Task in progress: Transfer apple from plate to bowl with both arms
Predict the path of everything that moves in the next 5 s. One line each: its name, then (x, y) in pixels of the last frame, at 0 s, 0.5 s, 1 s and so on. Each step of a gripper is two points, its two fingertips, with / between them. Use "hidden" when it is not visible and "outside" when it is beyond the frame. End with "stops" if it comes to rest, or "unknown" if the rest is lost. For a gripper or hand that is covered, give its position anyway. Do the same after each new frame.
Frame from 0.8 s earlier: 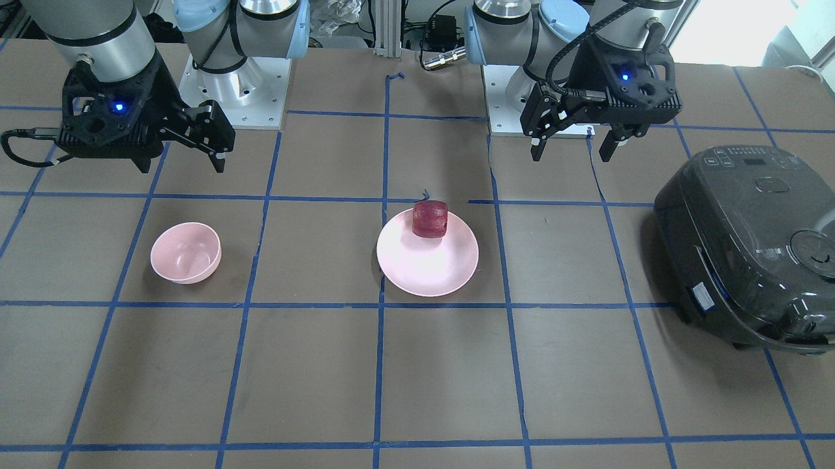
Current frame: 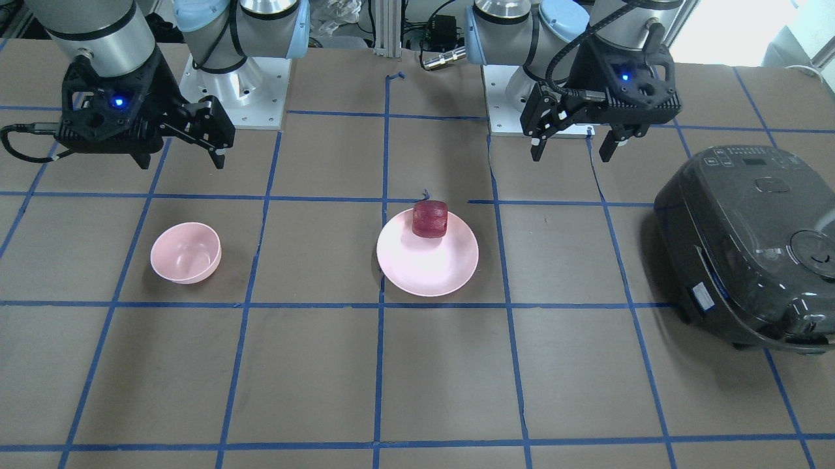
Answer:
robot's left gripper: (602, 157)/(539, 158) (601, 158)/(539, 159) (602, 158)/(539, 158) (605, 157)/(541, 157) (607, 161)/(544, 162) (561, 178)/(500, 177) (486, 194)/(432, 197) (460, 207)/(414, 210) (454, 219)/(411, 221) (448, 225)/(413, 226) (444, 232)/(410, 233)
robot's right gripper: (220, 166)/(153, 167) (222, 166)/(154, 168) (221, 167)/(154, 169) (221, 167)/(154, 168) (216, 169)/(149, 170) (165, 189)/(102, 188) (154, 215)/(97, 220) (172, 228)/(125, 232) (178, 246)/(137, 243) (178, 250)/(156, 248) (169, 251)/(166, 251)

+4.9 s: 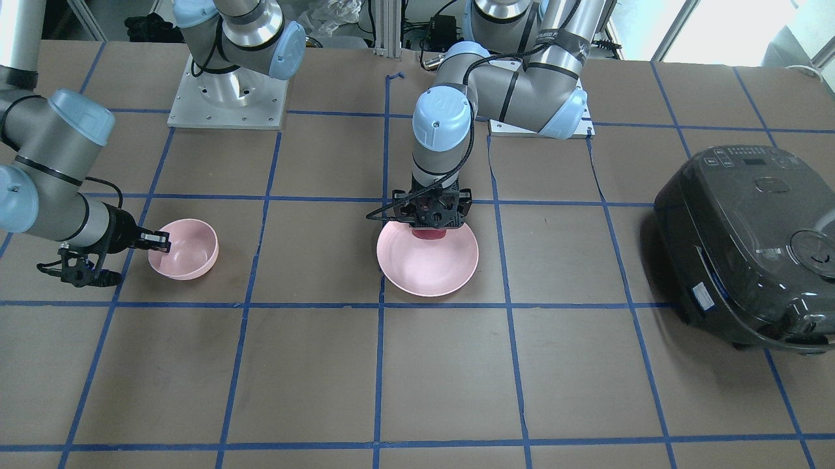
red apple: (429, 219) (435, 224) (440, 230) (437, 234) (401, 233) (364, 233) (327, 237) (309, 244) (303, 255) (318, 266) (317, 256)
small pink bowl: (183, 249) (224, 247) (265, 246) (299, 245) (306, 246) (311, 246) (311, 246) (309, 247) (306, 249) (320, 260) (318, 251)
robot's left gripper: (445, 229)/(411, 231) (452, 233)/(414, 235) (467, 234)/(427, 237) (463, 235)/(424, 239) (430, 229)/(392, 238) (379, 228)/(343, 241) (331, 231)/(298, 245) (328, 236)/(296, 249) (335, 230)/(290, 246) (362, 209)/(311, 221) (419, 183)/(362, 187)
robot's right gripper: (169, 250)/(166, 250) (191, 253)/(188, 253) (253, 250)/(251, 250) (284, 249)/(282, 249) (294, 245)/(283, 246) (268, 251)/(223, 253) (192, 252)/(141, 248) (172, 234)/(118, 229) (168, 233)/(113, 228) (195, 204)/(134, 202) (196, 183)/(133, 183)

